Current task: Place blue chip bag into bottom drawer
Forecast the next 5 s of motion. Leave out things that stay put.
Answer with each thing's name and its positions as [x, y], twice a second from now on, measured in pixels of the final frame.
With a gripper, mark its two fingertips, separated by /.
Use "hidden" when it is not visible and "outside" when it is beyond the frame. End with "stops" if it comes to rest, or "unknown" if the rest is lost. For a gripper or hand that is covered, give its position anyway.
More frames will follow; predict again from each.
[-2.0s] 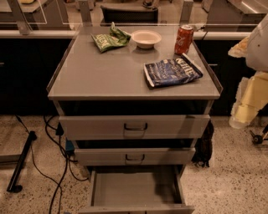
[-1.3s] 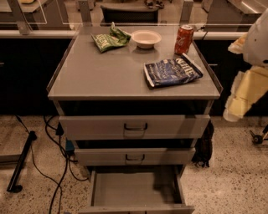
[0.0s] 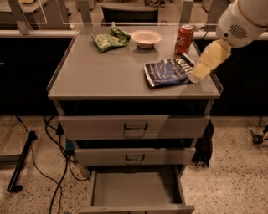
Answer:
robot gripper: [193, 79]/[219, 34] [184, 73]/[210, 33] [180, 74]/[206, 36] [175, 72]/[200, 42] [172, 71]/[198, 47] [169, 72]/[196, 50] [165, 71]/[193, 53] [164, 72]/[193, 56] [164, 74]/[194, 58] [164, 75]/[194, 61] [166, 77]/[192, 64]

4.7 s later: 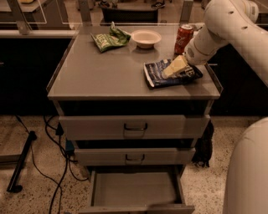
blue chip bag: [173, 72] [173, 72] [173, 71] [174, 68] [173, 65] [174, 62] [178, 62] [179, 63] [185, 65] [205, 84] [207, 101]
robot gripper: [164, 76]/[194, 62] [166, 77]/[191, 65] [170, 75]/[184, 67] [174, 72]/[179, 67] [175, 69]/[179, 64] [178, 65]/[181, 61] [182, 66]/[185, 60] [183, 67]/[186, 61] [188, 67]/[191, 61] [209, 86]/[213, 79] [211, 104]/[216, 97]

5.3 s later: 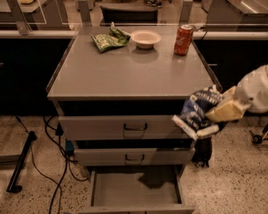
blue chip bag: [202, 113] [194, 139] [187, 155] [186, 161] [178, 174] [170, 183] [167, 185] [161, 185] [158, 184] [158, 185] [156, 189]
robot gripper: [207, 115]/[211, 109] [200, 140]/[204, 134] [194, 157]/[197, 152] [192, 163]/[196, 158] [183, 175]/[187, 170] [175, 184]/[178, 179] [171, 186]/[175, 181] [166, 185]/[169, 181] [163, 185]/[166, 181] [163, 186]/[166, 182] [161, 189]/[164, 185]

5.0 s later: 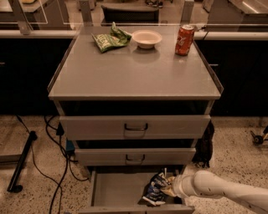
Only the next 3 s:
blue chip bag: [156, 189] [154, 189] [150, 188] [146, 187] [142, 186] stops
robot gripper: [161, 189]/[164, 185] [158, 190]/[161, 186] [154, 188]/[157, 184] [149, 187]/[152, 183] [145, 186]/[148, 183] [143, 186]/[146, 182] [143, 186]/[146, 182]

